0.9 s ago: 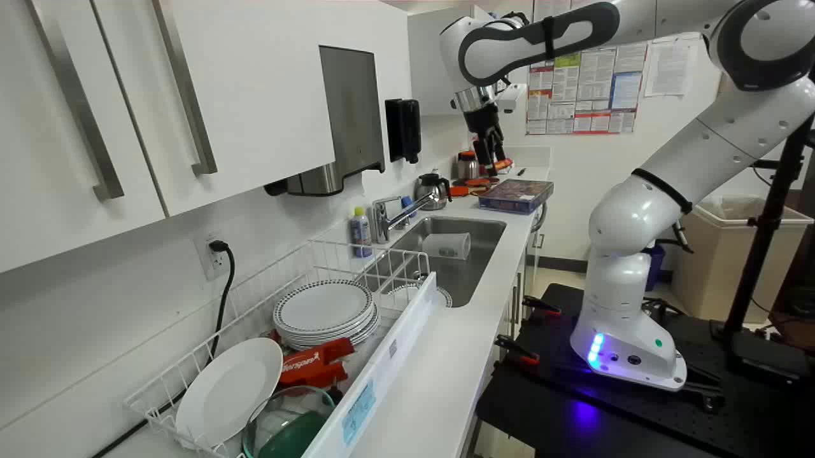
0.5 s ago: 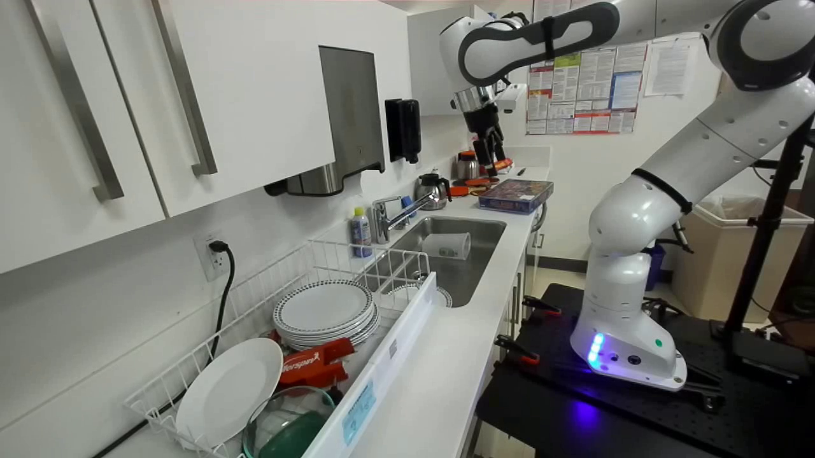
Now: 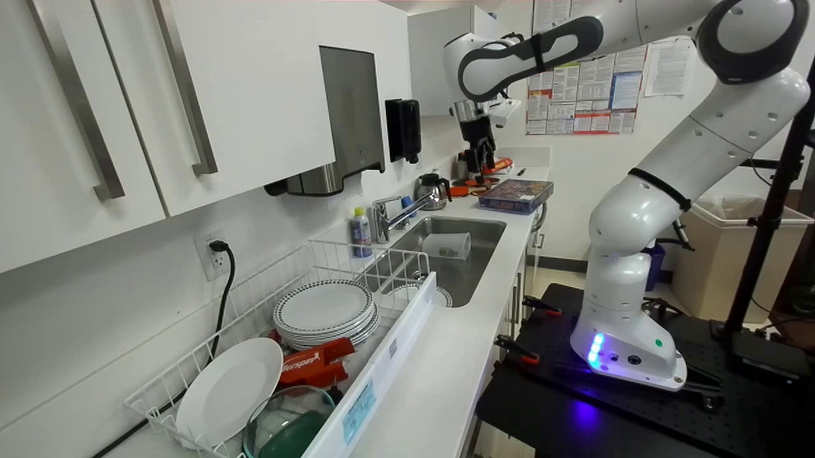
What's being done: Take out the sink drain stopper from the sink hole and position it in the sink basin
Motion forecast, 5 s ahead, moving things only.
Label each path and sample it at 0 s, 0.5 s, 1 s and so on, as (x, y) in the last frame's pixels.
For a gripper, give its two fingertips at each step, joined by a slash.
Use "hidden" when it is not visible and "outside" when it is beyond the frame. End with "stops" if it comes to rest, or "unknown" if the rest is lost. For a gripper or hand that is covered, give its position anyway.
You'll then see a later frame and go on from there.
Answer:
gripper: (490, 170)/(480, 183) (473, 194)/(461, 206) (469, 204)/(456, 217) (463, 219)/(447, 230) (443, 246)/(425, 253) (433, 255)/(414, 259) (429, 263)/(419, 266) (431, 270)/(422, 273) (431, 274)/(422, 277) stops

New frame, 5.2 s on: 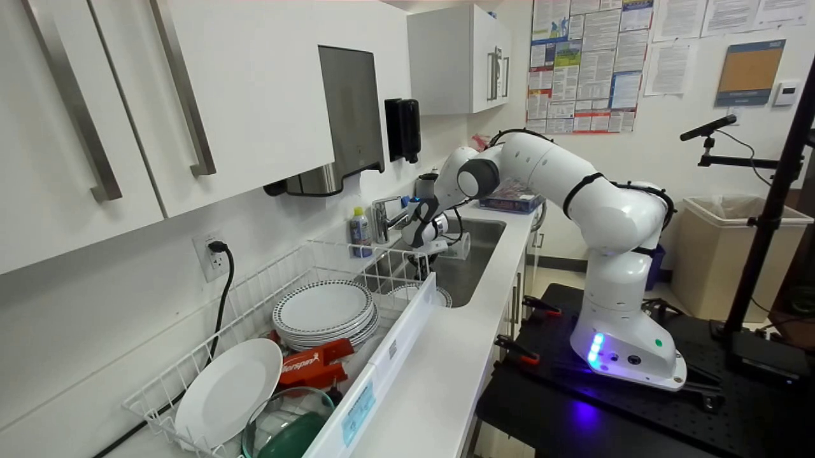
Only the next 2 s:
metal sink drain stopper: (422, 274) (439, 260) (457, 263) (461, 267) (466, 272)
gripper: (427, 271)/(423, 272) (443, 258)/(439, 259) (458, 260)/(454, 262) (463, 263)/(460, 266) (470, 265)/(463, 270)

